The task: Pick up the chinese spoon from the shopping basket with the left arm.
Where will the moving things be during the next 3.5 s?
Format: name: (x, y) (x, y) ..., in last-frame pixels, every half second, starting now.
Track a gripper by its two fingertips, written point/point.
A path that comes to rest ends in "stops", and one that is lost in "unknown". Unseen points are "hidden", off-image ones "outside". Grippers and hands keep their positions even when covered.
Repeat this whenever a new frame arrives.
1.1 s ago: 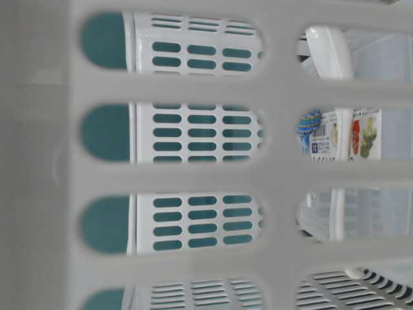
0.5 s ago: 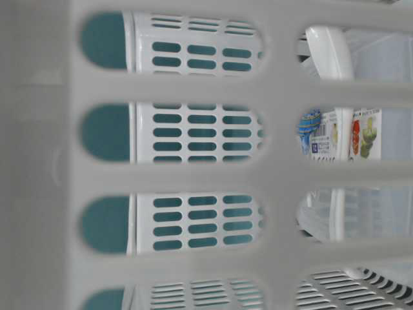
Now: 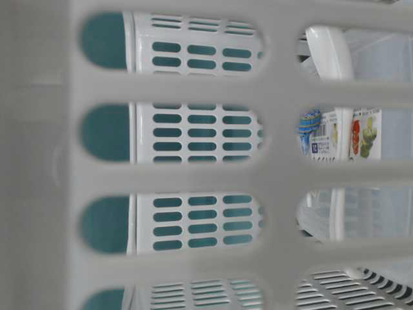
black robot gripper: outside (211, 162)/(201, 160) (321, 137)/(308, 136) (368, 143)/(357, 141) outside outside outside outside

